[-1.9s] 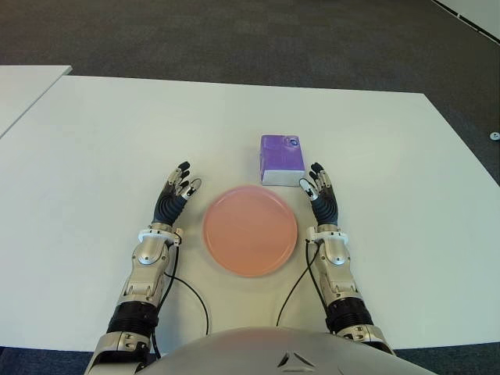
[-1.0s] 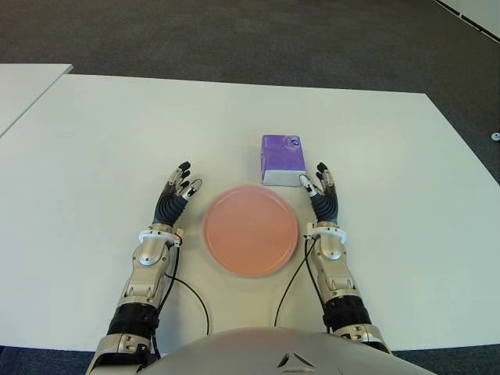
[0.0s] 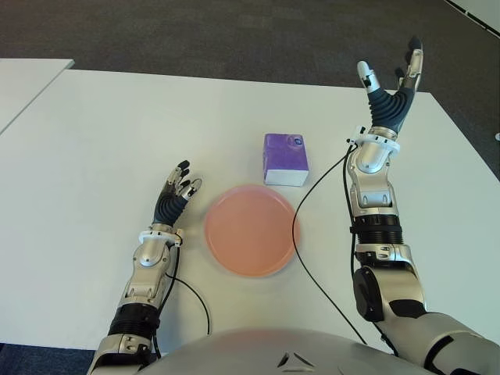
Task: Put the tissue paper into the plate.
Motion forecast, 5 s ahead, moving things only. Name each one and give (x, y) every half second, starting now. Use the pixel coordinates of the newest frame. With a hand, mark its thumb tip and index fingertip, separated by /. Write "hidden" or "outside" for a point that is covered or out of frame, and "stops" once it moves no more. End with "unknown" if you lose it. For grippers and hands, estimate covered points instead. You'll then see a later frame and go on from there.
hand on the right: (362, 63)/(415, 37) (316, 77)/(356, 34) (277, 110)/(287, 76) (278, 145)/(275, 116) (283, 155)/(283, 128) (285, 157)/(285, 130) (285, 159)/(285, 132) (284, 158)/(284, 130) (284, 152)/(282, 123) (281, 155)/(278, 124) (275, 162)/(272, 131)

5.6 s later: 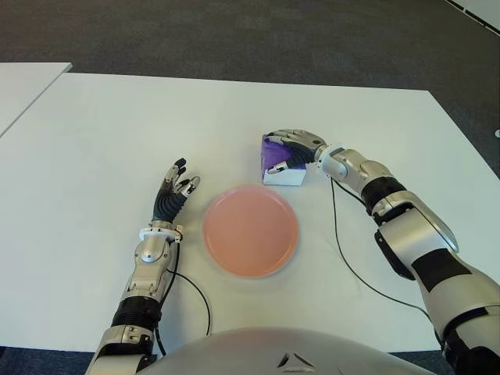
hand on the right: (269, 172)/(265, 139) (268, 173)/(265, 140) (269, 174)/(265, 141) (269, 175)/(265, 142) (268, 180)/(264, 145) (268, 185)/(263, 147) (268, 186)/(264, 148) (269, 186)/(264, 148) (270, 187)/(265, 149) (274, 189)/(265, 151) (277, 191)/(265, 152)

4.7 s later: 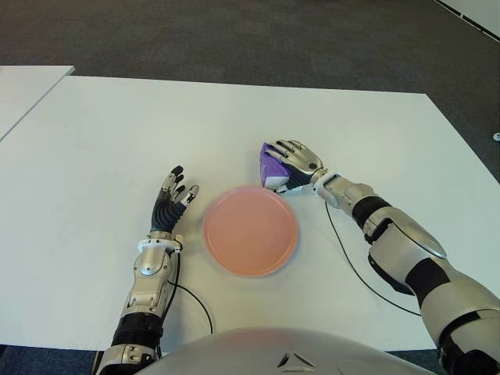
purple tissue pack: (282, 167) (282, 167) (282, 167) (283, 167) (284, 167) (285, 168) (285, 168) (289, 167) (296, 156) (277, 134) (258, 112)
hand on the right: (276, 191)/(265, 152) (276, 191)/(265, 152) (276, 191)/(265, 152) (275, 191)/(266, 151) (274, 189)/(269, 151) (273, 188)/(270, 152) (274, 188)/(271, 152) (277, 187)/(275, 152) (284, 178)/(281, 142) (266, 163)/(268, 121) (248, 148)/(255, 101)

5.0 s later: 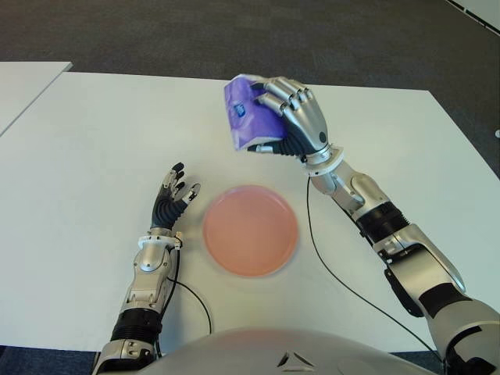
purple tissue pack: (258, 112) (245, 163) (236, 206) (240, 217) (241, 220) (241, 221) (242, 224) (248, 226) stops
hand on the right: (248, 148)/(255, 101) (245, 195)/(240, 150) (242, 236)/(228, 193) (245, 246)/(229, 207) (244, 250)/(228, 211) (244, 253)/(224, 211) (246, 262)/(212, 213) (248, 264)/(213, 210) (252, 259)/(217, 204) (265, 220)/(236, 168) (285, 164)/(265, 115)

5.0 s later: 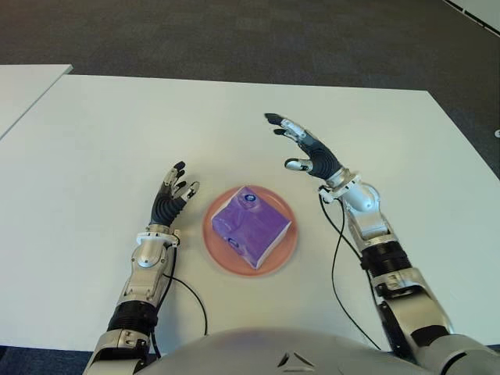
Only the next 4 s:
hand on the right: (285, 164)/(265, 115) (318, 164)/(297, 111) (345, 163)/(323, 106) (343, 163)/(322, 105) (319, 161)/(318, 128) (304, 167)/(314, 144) (297, 171)/(312, 151) (295, 171)/(309, 151) (296, 174)/(308, 154)

